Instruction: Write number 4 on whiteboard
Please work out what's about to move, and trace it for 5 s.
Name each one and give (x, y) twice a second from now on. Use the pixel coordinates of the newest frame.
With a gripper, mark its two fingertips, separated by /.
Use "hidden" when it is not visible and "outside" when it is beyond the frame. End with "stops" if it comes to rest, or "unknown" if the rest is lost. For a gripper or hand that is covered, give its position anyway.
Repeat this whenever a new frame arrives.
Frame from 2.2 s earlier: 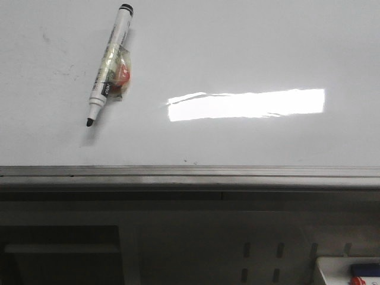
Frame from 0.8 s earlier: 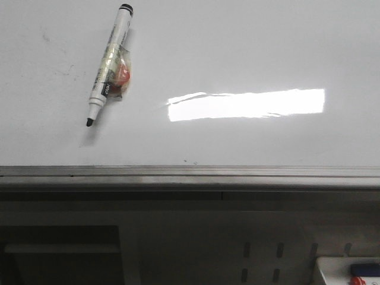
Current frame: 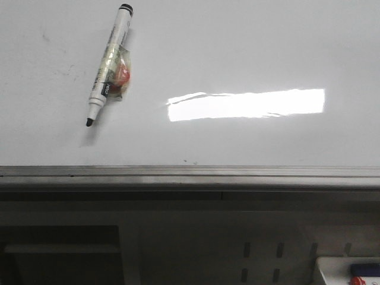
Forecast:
white marker with taped red magnet: (110, 66) (110, 66) (110, 66) (116, 58) (126, 45) (135, 32) (149, 21) (167, 10) (181, 3) (176, 4) (192, 1)
robot's left gripper: outside outside outside outside/(20, 26) (107, 79)/(129, 77) (124, 91)/(131, 91) outside outside outside/(194, 4) outside/(190, 7) outside
robot's right gripper: outside outside outside outside outside outside outside outside (179, 36)/(202, 26) (188, 46)/(195, 41) outside

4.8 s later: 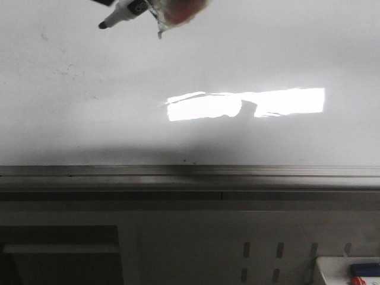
white marker with taped red magnet: (172, 1) (221, 0) (263, 1) (251, 14) (280, 25) (309, 36) (338, 48) (303, 31) (267, 15) (252, 24) (251, 95)
robot's right gripper: (183, 14)/(192, 11) (249, 4)/(256, 2) (285, 15)/(292, 13) (263, 57)/(270, 54) (215, 125)/(222, 121) (272, 99)/(279, 97) (373, 90)/outside outside (269, 37)/(277, 34) (269, 57)/(276, 55) (265, 185)/(272, 180)

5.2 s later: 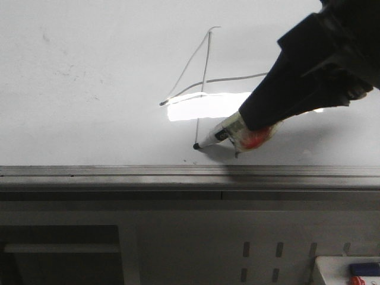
white marker with taped red magnet: (251, 123) (167, 23) hidden hidden hidden (75, 22) (101, 57) (110, 59) (106, 67) (104, 69) (102, 71)
robot's left gripper: outside outside outside outside outside (104, 44)/(111, 41) (124, 81)/(132, 79) (128, 84)/(139, 81) (124, 87)/(159, 78) (58, 14)/outside outside
robot's right gripper: (266, 180)/(273, 175) outside outside outside outside outside outside outside outside outside outside

